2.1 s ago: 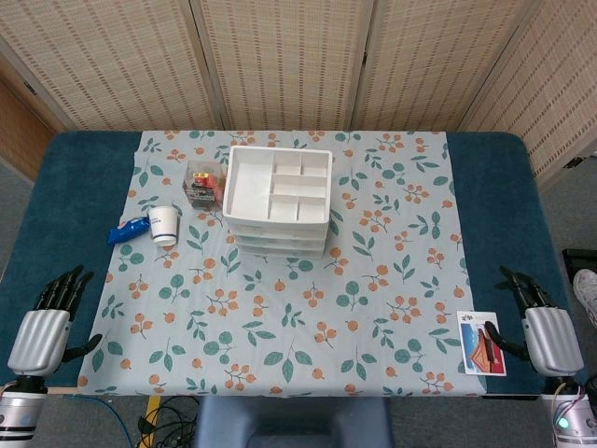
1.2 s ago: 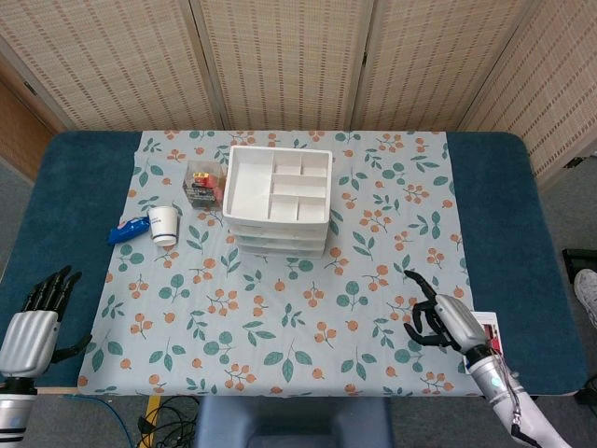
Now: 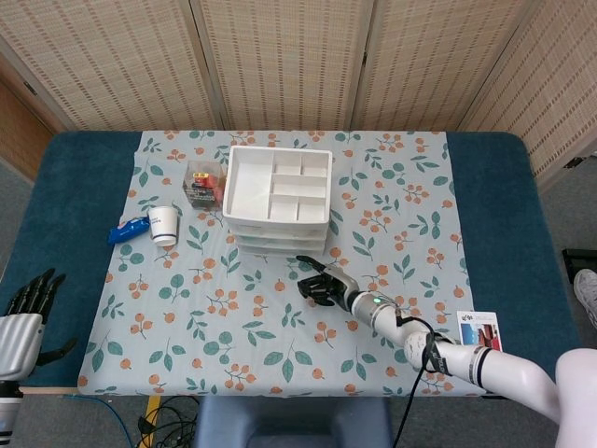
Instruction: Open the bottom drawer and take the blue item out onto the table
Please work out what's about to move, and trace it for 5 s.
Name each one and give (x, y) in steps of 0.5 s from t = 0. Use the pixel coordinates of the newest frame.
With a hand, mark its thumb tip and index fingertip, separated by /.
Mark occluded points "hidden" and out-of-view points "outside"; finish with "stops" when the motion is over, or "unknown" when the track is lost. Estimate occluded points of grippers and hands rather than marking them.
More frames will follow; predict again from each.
clear plastic bottom drawer: (280, 240) (280, 240) (280, 240) (280, 240) (279, 239) (278, 241) (278, 245) (278, 245) (278, 245) (278, 245) (276, 255)
left robot hand: (76, 339)/(64, 274) (70, 339)/(59, 275) (66, 340)/(53, 275) (64, 339)/(51, 275) (64, 337)/(51, 275) (64, 339)/(52, 275) (67, 340)/(55, 275) (72, 339)/(61, 275) (75, 339)/(65, 275) stops
right robot hand: (302, 289)/(297, 258) (285, 286)/(281, 256) (278, 284)/(274, 255) (272, 283)/(268, 254) (268, 281)/(265, 252) (268, 284)/(264, 255) (271, 289)/(265, 259) (280, 289)/(272, 256) (295, 288)/(289, 253) (300, 290)/(295, 255) (300, 300)/(291, 270)

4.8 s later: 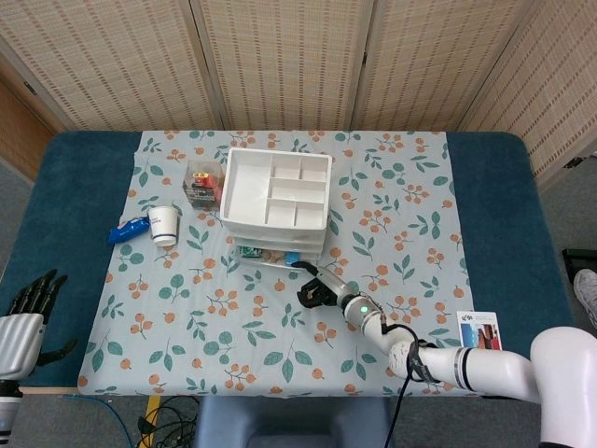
clear plastic bottom drawer: (277, 251) (275, 263) (275, 274) stops
small light blue item: (292, 256) (292, 272) (292, 283) stops
brown plush toy: (274, 249) (274, 261) (274, 273) stops
small green circuit board: (251, 250) (249, 265) (248, 279) stops
left robot hand: (76, 339)/(67, 275) (78, 341)/(69, 276) (77, 341)/(69, 276) (78, 341)/(69, 276) (78, 341)/(69, 277) (75, 343)/(64, 280) (74, 346)/(62, 281) (70, 349)/(56, 283) stops
right robot hand: (299, 295)/(291, 265) (301, 309)/(291, 280) (305, 322)/(293, 293) (307, 314)/(292, 279) (309, 307)/(286, 268) (308, 293)/(279, 260) (302, 288)/(270, 260) (294, 287)/(262, 264) (289, 287)/(256, 263) (294, 287)/(264, 265) (298, 288)/(272, 270)

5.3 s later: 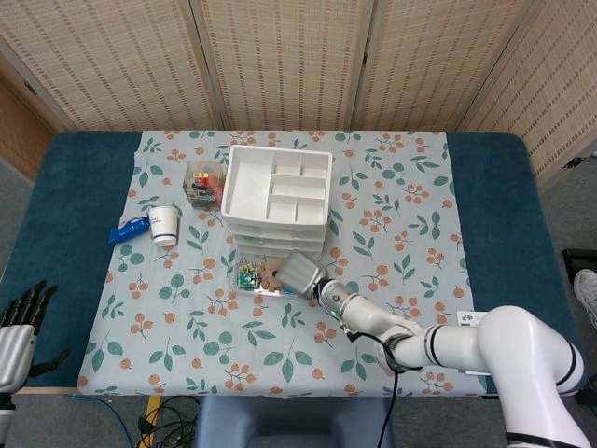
small light blue item: (292, 283) (291, 283) (291, 283) (291, 283) (291, 283) hidden hidden hidden hidden hidden (347, 290)
left robot hand: (69, 350)/(56, 287) (67, 351)/(54, 287) (67, 351)/(54, 287) (70, 351)/(57, 287) (72, 350)/(58, 287) (70, 350)/(56, 287) (68, 350)/(55, 287) (67, 351)/(54, 287) (69, 349)/(56, 287) (79, 347)/(66, 284) (87, 344)/(77, 282)
right robot hand: (298, 288)/(274, 273) (293, 287)/(270, 266) (290, 287)/(259, 262) (292, 287)/(264, 266) (293, 286)/(268, 270) (292, 286)/(271, 273) (290, 285)/(271, 274) (290, 284)/(271, 273) (294, 281)/(273, 268) (317, 282)/(295, 265) (350, 291)/(331, 273)

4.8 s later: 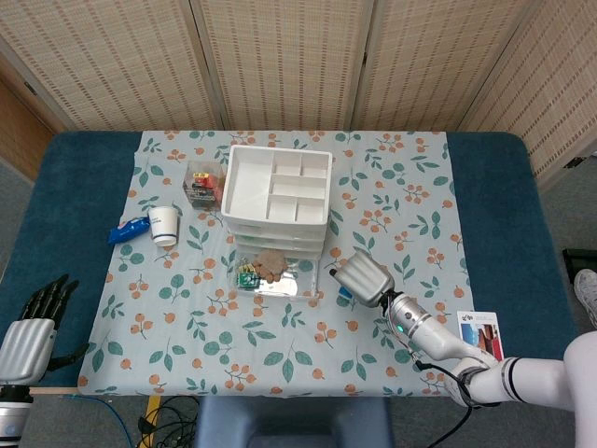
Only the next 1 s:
right robot hand: (349, 288)/(331, 272) (351, 295)/(331, 277) (412, 281)/(393, 245)

